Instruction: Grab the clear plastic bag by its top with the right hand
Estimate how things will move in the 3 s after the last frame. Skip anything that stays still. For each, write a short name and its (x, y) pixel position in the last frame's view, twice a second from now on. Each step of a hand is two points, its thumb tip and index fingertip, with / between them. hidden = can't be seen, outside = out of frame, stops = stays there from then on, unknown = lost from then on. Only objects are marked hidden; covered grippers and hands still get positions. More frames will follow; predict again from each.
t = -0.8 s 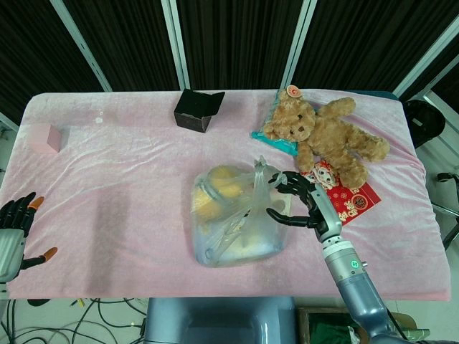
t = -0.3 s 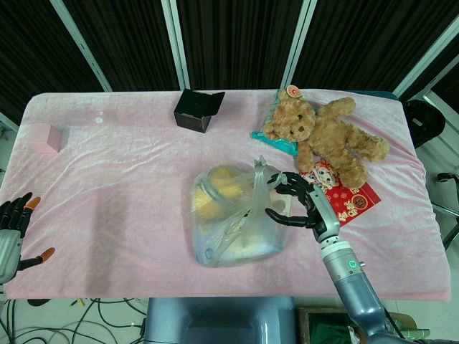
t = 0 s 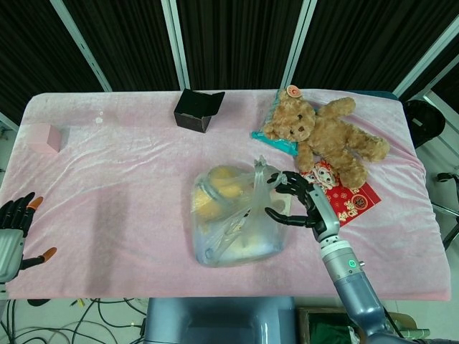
clear plastic bag with items: (239, 216) (239, 216) (239, 216) (239, 215) (239, 215) (240, 213) (245, 208)
right robot hand: (265, 209)/(267, 182) (263, 209)/(265, 182) (250, 212)/(252, 186) (244, 203)/(246, 175) (238, 194)/(239, 167) (250, 184)/(249, 166) (259, 175)/(258, 157)

